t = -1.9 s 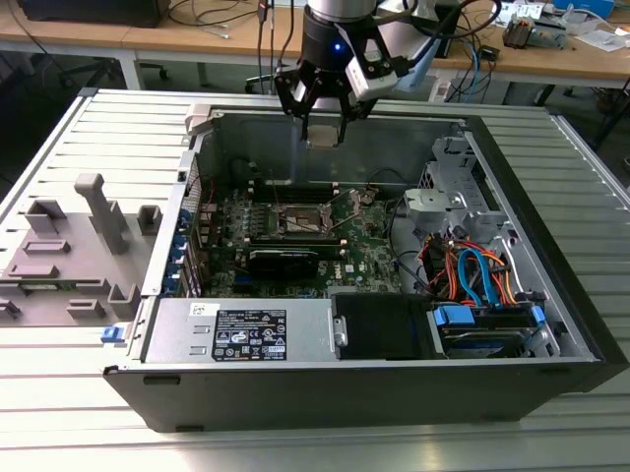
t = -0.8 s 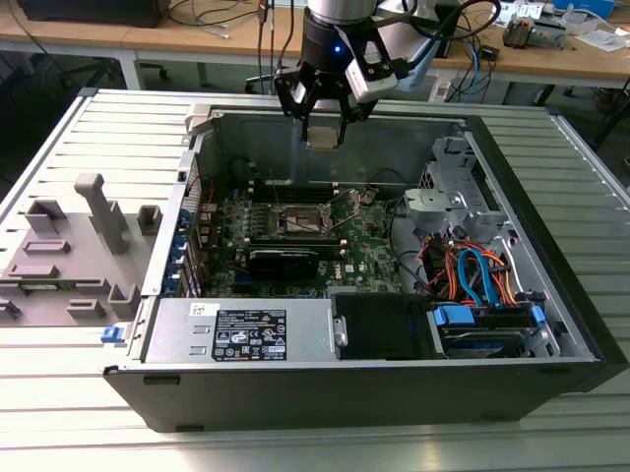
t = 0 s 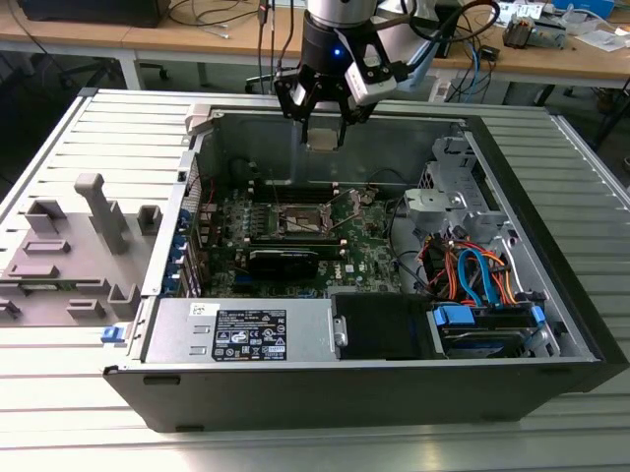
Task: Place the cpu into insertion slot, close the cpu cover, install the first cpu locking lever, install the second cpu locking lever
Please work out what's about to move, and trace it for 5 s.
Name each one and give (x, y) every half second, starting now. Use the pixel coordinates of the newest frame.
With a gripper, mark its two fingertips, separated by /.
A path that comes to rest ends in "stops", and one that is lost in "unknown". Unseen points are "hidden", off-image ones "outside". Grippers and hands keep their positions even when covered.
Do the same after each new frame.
silver cpu chip: (322, 140) (322, 142) (322, 144) (322, 145) (322, 147) (322, 148) (322, 149) (322, 150) stops
gripper: (337, 144)/(306, 142) (337, 146)/(306, 144) (337, 147)/(306, 145) (337, 149)/(306, 147) (337, 150)/(306, 148) (337, 152)/(306, 150) (337, 153)/(306, 151) (337, 155)/(306, 153) stops

